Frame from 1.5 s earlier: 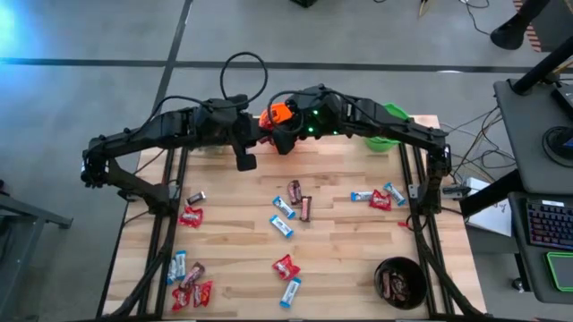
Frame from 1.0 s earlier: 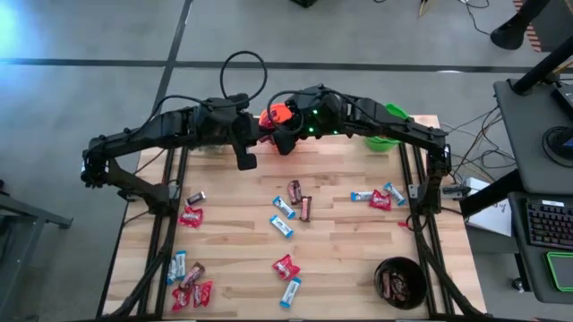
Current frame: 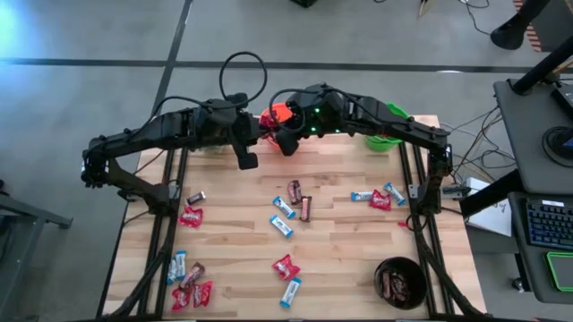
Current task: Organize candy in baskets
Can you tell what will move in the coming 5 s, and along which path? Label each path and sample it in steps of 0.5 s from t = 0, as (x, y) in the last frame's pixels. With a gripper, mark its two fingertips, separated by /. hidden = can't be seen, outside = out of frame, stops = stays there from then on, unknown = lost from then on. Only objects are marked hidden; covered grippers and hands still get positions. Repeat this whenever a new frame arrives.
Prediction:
red wrapped candy: (268, 123) (274, 122) (279, 121) (316, 110) (336, 98) hidden (383, 95) (391, 107) (394, 121) (384, 130) (382, 131)
robot's left gripper: (270, 129)/(270, 129) (269, 127)/(270, 129) (267, 130)/(267, 133) (259, 129)/(260, 137) (244, 135)/(245, 144) (231, 141)/(232, 149) (225, 143)/(226, 151) (224, 143)/(224, 151) (224, 143)/(225, 151) (227, 142)/(228, 150) (233, 145)/(233, 153)
robot's right gripper: (277, 128)/(277, 128) (279, 126)/(279, 126) (289, 121)/(289, 121) (322, 112)/(322, 112) (350, 96)/(350, 96) (372, 87)/(372, 86) (384, 87)/(384, 87) (398, 110)/(398, 110) (393, 116)/(395, 115) (391, 116)/(396, 114) (376, 129)/(381, 126)

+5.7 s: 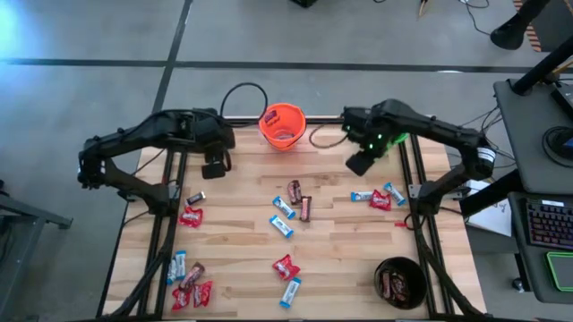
robot's right gripper: (364, 165)/(368, 161) (380, 181)/(384, 176) (371, 184)/(375, 180) (369, 184)/(372, 180) (366, 183)/(369, 178) (366, 186)/(368, 181) (362, 184)/(364, 179) (350, 180)/(353, 176) (348, 190)/(353, 184) (373, 197)/(378, 188) (380, 201)/(386, 192)

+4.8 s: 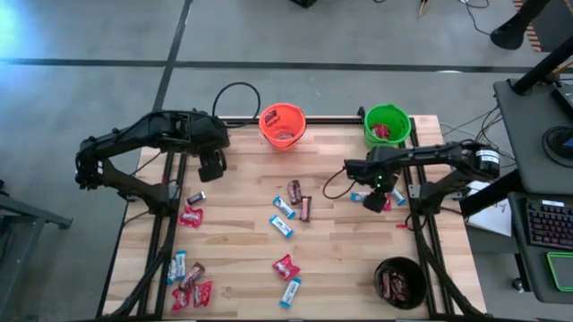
red wrapped candy: (381, 200) (381, 200) (381, 201) (382, 202) (384, 201) (386, 199) hidden hidden hidden (385, 128) (385, 129)
robot's left gripper: (218, 146)/(220, 154) (218, 146)/(220, 154) (218, 146)/(220, 154) (218, 146)/(220, 154) (218, 146)/(220, 154) (216, 146)/(218, 154) (219, 137)/(221, 145) (225, 110)/(228, 118) (229, 103)/(232, 110) (227, 97)/(230, 105) (220, 81)/(223, 89)
robot's right gripper: (382, 201)/(387, 191) (377, 201)/(383, 192) (380, 203)/(385, 194) (379, 205)/(385, 197) (383, 204)/(383, 203) (382, 193)/(382, 193) (373, 158)/(373, 158) (381, 131)/(381, 131) (389, 120)/(389, 120) (390, 116)/(390, 115) (389, 114)/(391, 113)

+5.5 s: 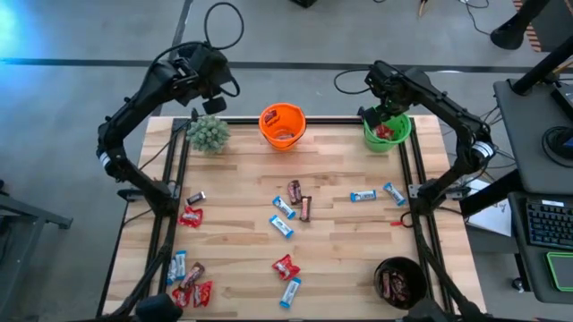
robot's left gripper: (211, 73)/(214, 81) (222, 91)/(224, 99) (236, 106)/(240, 117) (256, 128)/(258, 139) (271, 157)/(269, 169) (289, 164)/(292, 174) (289, 173)/(297, 181) (289, 189)/(299, 195) (297, 207)/(307, 214) stops
robot's right gripper: (387, 115)/(393, 112) (382, 115)/(388, 112) (382, 109)/(388, 106) (388, 120)/(394, 117) (396, 121)/(402, 119) stops

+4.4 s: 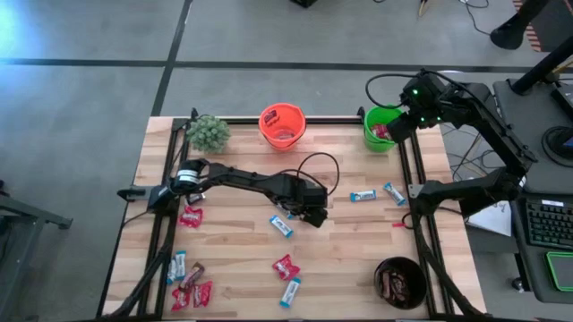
brown candy bar: hidden (305, 208) hidden hidden hidden hidden (347, 200) (355, 192) (364, 197) (370, 202) (372, 192)
robot's left gripper: (299, 209)/(309, 214) (300, 208)/(310, 214) (301, 210)/(310, 215) (304, 213)/(305, 213) (320, 206)/(320, 206) (327, 204)/(327, 204) (341, 205)/(341, 205) (350, 198)/(350, 198) (360, 201)/(361, 201) (369, 209)/(369, 209) (371, 203)/(371, 203)
robot's right gripper: (400, 122)/(406, 118) (400, 122)/(406, 118) (399, 123)/(405, 119) (399, 124)/(404, 120) (401, 124)/(406, 120) (409, 124)/(414, 120) (409, 130)/(414, 127) (405, 149)/(408, 146) (407, 150)/(410, 146) (408, 151)/(411, 148) (400, 153)/(403, 149)

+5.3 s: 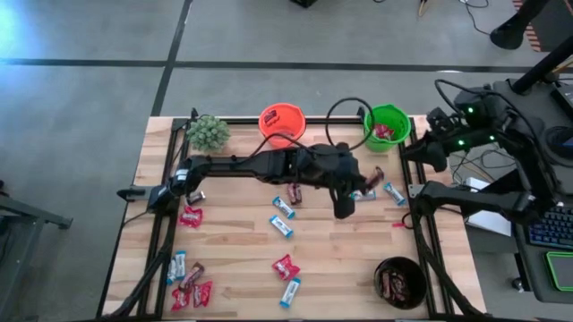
brown candy bar: (372, 180) (370, 156) (366, 141) (365, 141) (372, 146) (378, 150) (391, 159) (408, 171) (418, 178) stops
robot's left gripper: (371, 183)/(371, 183) (369, 156)/(369, 156) (367, 142)/(367, 142) (366, 141)/(366, 141) (367, 143)/(367, 144) (359, 145)/(361, 152) (350, 142)/(353, 150) (345, 137)/(347, 145) (339, 136)/(342, 144) stops
robot's right gripper: (390, 155)/(392, 150) (376, 143)/(378, 138) (360, 135)/(362, 131) (361, 134)/(362, 132) (365, 135)/(365, 134) (371, 137)/(371, 137) (389, 153)/(389, 152) (404, 161)/(404, 161) (408, 168)/(408, 168) (407, 170)/(407, 170) (399, 162)/(399, 162)

